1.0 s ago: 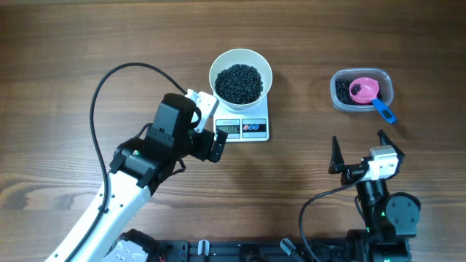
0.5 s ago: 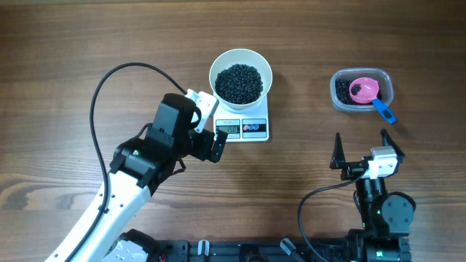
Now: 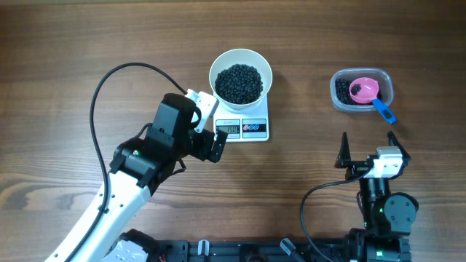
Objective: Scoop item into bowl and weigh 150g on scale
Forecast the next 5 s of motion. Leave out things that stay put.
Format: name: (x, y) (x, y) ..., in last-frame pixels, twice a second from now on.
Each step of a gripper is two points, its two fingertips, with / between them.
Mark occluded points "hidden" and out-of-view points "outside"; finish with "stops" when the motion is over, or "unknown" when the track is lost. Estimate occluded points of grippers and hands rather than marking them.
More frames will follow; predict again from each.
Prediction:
left gripper: (226, 133)/(194, 102) (226, 133)/(194, 102) (226, 133)/(194, 102) (226, 133)/(194, 102) (226, 133)/(194, 102) (226, 133)/(194, 102) (226, 133)/(194, 102) (216, 124)/(181, 96) (200, 111)/(160, 88) (170, 116)/(125, 114) (165, 132)/(120, 129)

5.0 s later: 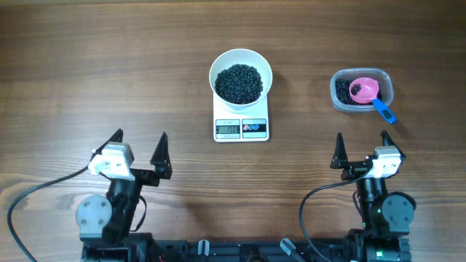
left gripper: (165, 132)/(120, 129) (166, 139)/(123, 135) (170, 136)/(129, 132) (171, 137)/(133, 135) (171, 139)/(132, 137) (169, 138)/(128, 136) (162, 137)/(119, 137) stops

